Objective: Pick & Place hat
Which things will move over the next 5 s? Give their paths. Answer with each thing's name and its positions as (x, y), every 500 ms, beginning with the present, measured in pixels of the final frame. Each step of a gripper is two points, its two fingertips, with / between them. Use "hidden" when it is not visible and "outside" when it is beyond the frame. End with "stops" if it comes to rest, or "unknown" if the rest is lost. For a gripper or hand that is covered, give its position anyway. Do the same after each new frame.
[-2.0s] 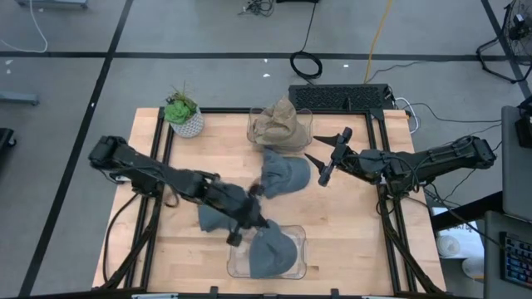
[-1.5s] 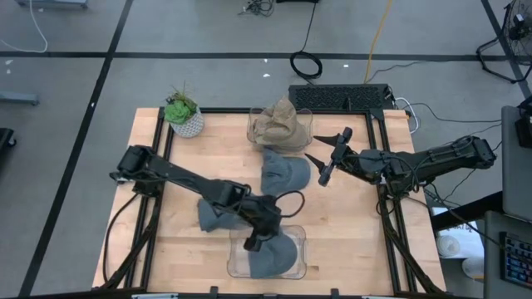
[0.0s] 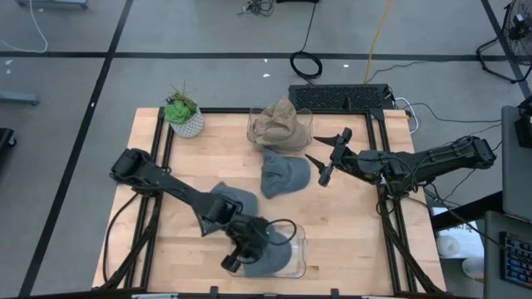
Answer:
clear plastic bin: (267, 252) (268, 245) (266, 241) stops
robot's left gripper: (257, 258)/(257, 258) (260, 250)/(260, 250) (258, 240)/(258, 240) (277, 240)/(277, 240) (266, 242)/(266, 242) (270, 238)/(270, 238) (269, 229)/(269, 229) (258, 200)/(258, 201) (249, 169)/(250, 183) (240, 158)/(242, 173) (240, 159)/(242, 173)
robot's right gripper: (306, 154)/(314, 139) (306, 154)/(314, 139) (306, 155)/(314, 139) (306, 155)/(314, 140) (306, 155)/(314, 139) (306, 155)/(314, 139) (314, 157)/(324, 146) (315, 172)/(322, 167) (306, 172)/(313, 169) (298, 173)/(304, 170) (296, 172)/(298, 171)

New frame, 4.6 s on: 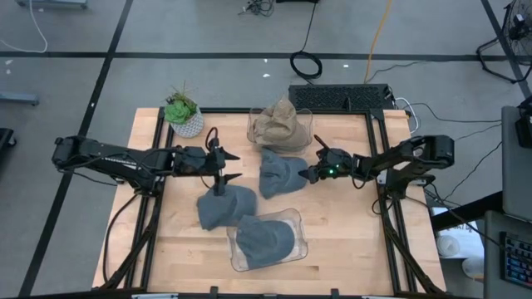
blue-gray baseball cap: (282, 174) (278, 174) (272, 164) (274, 154) (275, 159) (276, 162) (274, 164) (272, 159) (264, 168) (251, 191) (255, 216)
robot's left gripper: (240, 158)/(242, 173) (240, 159)/(242, 173) (240, 159)/(242, 173) (242, 157)/(245, 170) (248, 152)/(251, 162) (253, 148)/(257, 157) (258, 168)/(254, 178) (258, 172)/(254, 182) (255, 179)/(255, 179) (247, 187)/(247, 188) (251, 213)/(250, 213)
robot's right gripper: (298, 172)/(303, 170) (296, 173)/(298, 171) (293, 167)/(293, 167) (300, 160)/(300, 160) (301, 167)/(301, 167) (300, 172)/(300, 172) (300, 170)/(300, 170) (298, 164)/(298, 164) (298, 164)/(298, 162) (300, 164)/(299, 152) (305, 157)/(303, 144)

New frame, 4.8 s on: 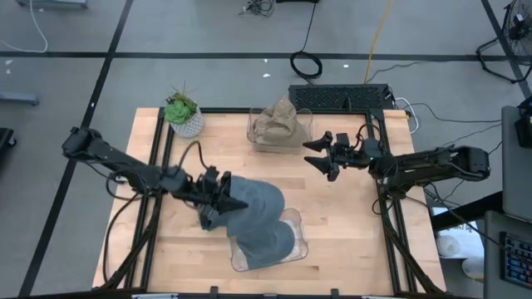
blue-gray baseball cap: (251, 205) (261, 233) (268, 239) (269, 240) (269, 241) stops
robot's left gripper: (248, 204)/(248, 204) (260, 225)/(259, 225) (277, 238)/(277, 239) (274, 236)/(274, 236) (275, 243)/(276, 249) (268, 234)/(269, 246) (265, 234)/(265, 247) (256, 237)/(260, 245) (246, 229)/(250, 237) (248, 217)/(250, 227) (262, 230)/(262, 231)

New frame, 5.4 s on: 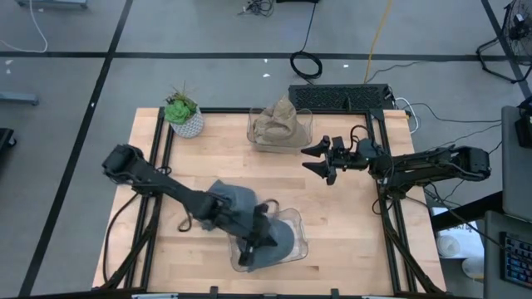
blue-gray baseball cap: (225, 206) (225, 206) (225, 206) (225, 206) (225, 206) (225, 206) (228, 202) (234, 196) (240, 193) (247, 193) (252, 186)
robot's left gripper: (276, 244)/(276, 244) (275, 246)/(275, 246) (269, 241)/(269, 242) (246, 222)/(246, 222) (204, 212)/(212, 216) (195, 215)/(205, 215) (201, 212)/(210, 211) (211, 197)/(216, 197) (212, 187)/(219, 186) (231, 189)/(237, 191) (238, 189)/(240, 190)
robot's right gripper: (302, 162)/(301, 150) (302, 162)/(301, 150) (302, 162)/(301, 151) (302, 163)/(301, 151) (302, 165)/(301, 153) (302, 174)/(300, 161) stops

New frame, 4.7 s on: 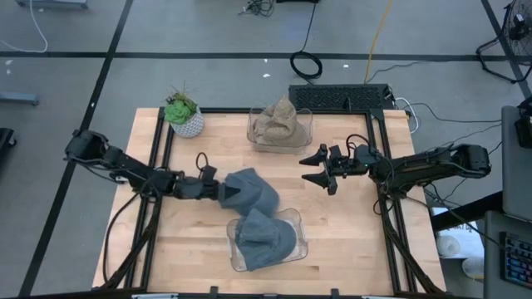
blue-gray baseball cap: (249, 193) (254, 181) (259, 169) (263, 158) (266, 162) (269, 165) (275, 180) (280, 206) (278, 222) (274, 229) (271, 237)
robot's left gripper: (236, 188)/(241, 190) (241, 185)/(241, 185) (244, 163)/(244, 163) (256, 156)/(256, 156) (260, 162)/(260, 162) (261, 167)/(261, 168) (241, 152)/(241, 166) (226, 145)/(231, 157) stops
robot's right gripper: (302, 175)/(299, 162) (301, 175)/(299, 163) (296, 172)/(297, 162) (291, 175)/(288, 167) (289, 181)/(283, 173) (286, 180)/(285, 179) (289, 179)/(289, 179) (301, 221)/(301, 221) (296, 240)/(296, 240) (288, 245)/(288, 245) (292, 246)/(293, 246)

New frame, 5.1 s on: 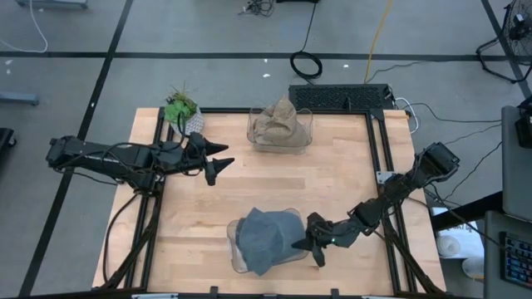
robot's left gripper: (228, 146)/(234, 158) (228, 146)/(234, 158) (228, 146)/(234, 158) (228, 146)/(234, 158) (228, 146)/(234, 158) (228, 146)/(234, 157) (227, 146)/(234, 158) (227, 146)/(233, 157) (226, 145)/(233, 157) (227, 149)/(233, 162) (224, 169)/(226, 185)
robot's right gripper: (292, 245)/(292, 245) (292, 253)/(290, 239) (298, 247)/(296, 231) (304, 232)/(303, 216) (302, 226)/(300, 214) (291, 227)/(291, 227) (289, 228)/(289, 228) (285, 239)/(285, 239) (282, 241)/(282, 241) (297, 220)/(297, 220) (325, 190)/(325, 190)

